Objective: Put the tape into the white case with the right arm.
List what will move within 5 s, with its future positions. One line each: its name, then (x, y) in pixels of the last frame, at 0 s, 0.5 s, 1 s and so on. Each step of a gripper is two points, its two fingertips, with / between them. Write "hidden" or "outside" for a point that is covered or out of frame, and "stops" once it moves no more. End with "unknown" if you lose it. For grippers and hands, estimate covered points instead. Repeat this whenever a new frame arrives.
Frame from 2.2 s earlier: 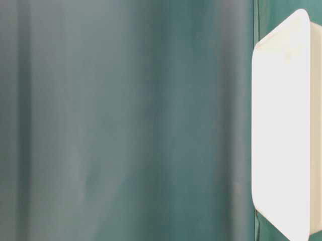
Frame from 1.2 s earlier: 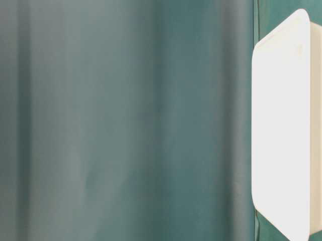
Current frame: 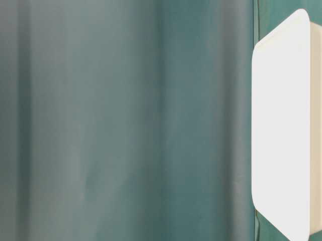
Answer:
white tape roll: hidden hidden hidden hidden hidden hidden hidden hidden hidden (266, 202) (255, 183)
robot's right gripper: outside outside (318, 53)/(290, 68) outside/(311, 161) outside outside outside outside (321, 237)/(316, 233) (288, 221)/(285, 218) (248, 187)/(246, 184)

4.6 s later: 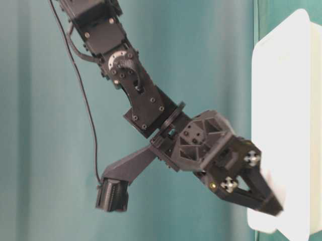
white tape roll: (266, 202) (252, 178) (259, 166) (282, 171) (284, 174) stops
robot's right gripper: (276, 215)/(273, 212) (244, 182)/(242, 179) (252, 180)/(250, 177) (265, 189)/(252, 171) (251, 112)/(239, 102) (248, 13)/(239, 15) outside outside outside/(285, 17) outside/(303, 100) outside

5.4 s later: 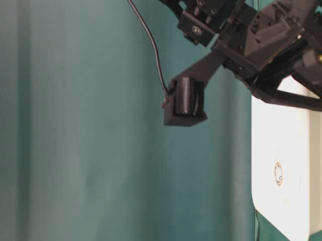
blue tape roll: hidden hidden hidden (314, 117) (296, 113) (269, 114) (260, 141) (259, 170) (270, 176) (294, 180) (294, 180)
robot's right gripper: outside outside outside (308, 114)/(304, 114) (289, 116)/(286, 115) (257, 117)/(255, 115) (253, 139)/(252, 136) (253, 173)/(251, 170) (260, 176)/(258, 173) (265, 187)/(256, 168) (260, 108)/(251, 98)

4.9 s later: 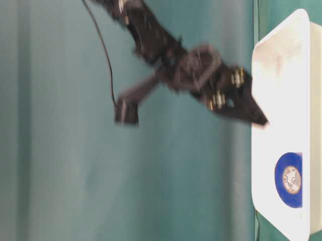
robot's right gripper: (263, 127)/(253, 114) (248, 36)/(242, 36) outside outside outside outside outside outside outside outside outside

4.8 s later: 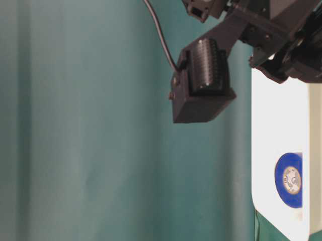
teal tape roll: hidden hidden hidden (321, 148) (297, 138) (259, 124) (255, 120) (273, 122) (281, 123) stops
robot's right gripper: outside outside outside outside (290, 140)/(287, 138) (248, 121)/(247, 119) (246, 119)/(245, 117) (246, 123)/(242, 118) (264, 106)/(252, 94) (261, 28)/(248, 24) outside

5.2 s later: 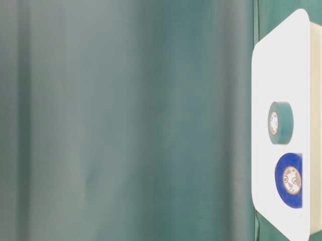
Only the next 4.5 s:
robot's right gripper: outside outside outside outside outside outside/(320, 157) outside outside outside outside

